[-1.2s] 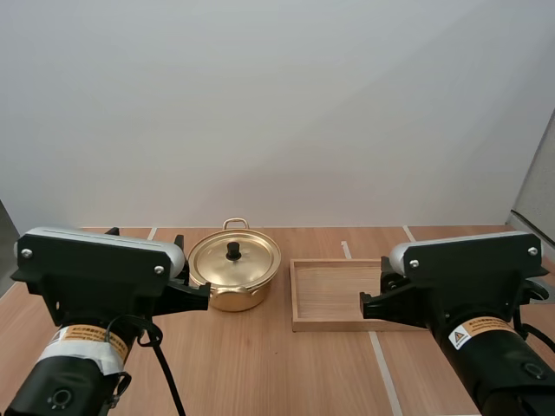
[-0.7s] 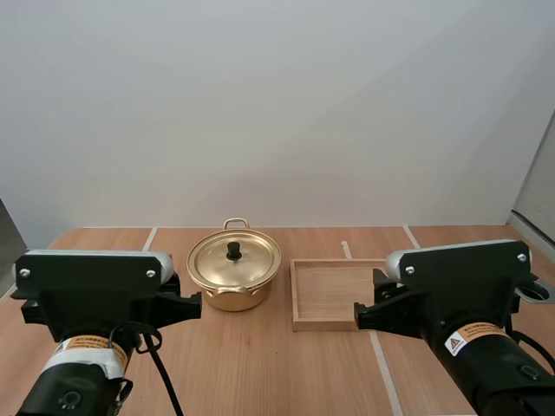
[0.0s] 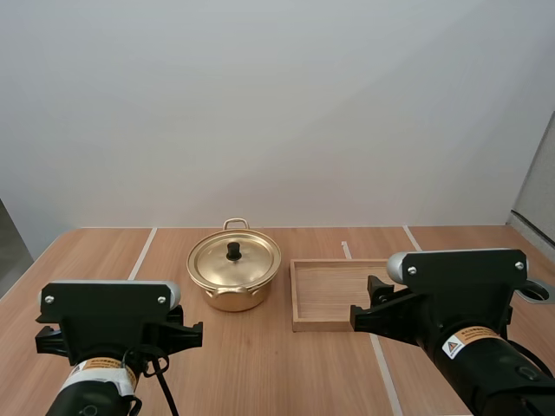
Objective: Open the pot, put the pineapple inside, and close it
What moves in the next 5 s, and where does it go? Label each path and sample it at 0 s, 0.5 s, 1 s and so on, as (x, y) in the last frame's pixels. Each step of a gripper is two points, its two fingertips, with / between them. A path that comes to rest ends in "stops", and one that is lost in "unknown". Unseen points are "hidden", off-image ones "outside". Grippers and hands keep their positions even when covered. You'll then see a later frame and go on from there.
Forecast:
robot's left gripper: (115, 300)/(171, 299) (135, 299)/(189, 299) (140, 297)/(193, 300) (140, 296)/(194, 299) (140, 295)/(194, 300) (167, 297)/(167, 297) stops
robot's right gripper: (372, 284)/(426, 282) (396, 283)/(399, 283) stops

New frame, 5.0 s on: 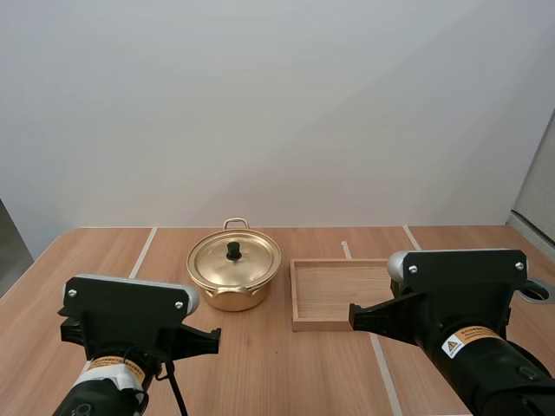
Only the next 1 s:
robot's right gripper: (397, 283)/(397, 283) (397, 283)/(397, 283) (392, 306)/(392, 306)

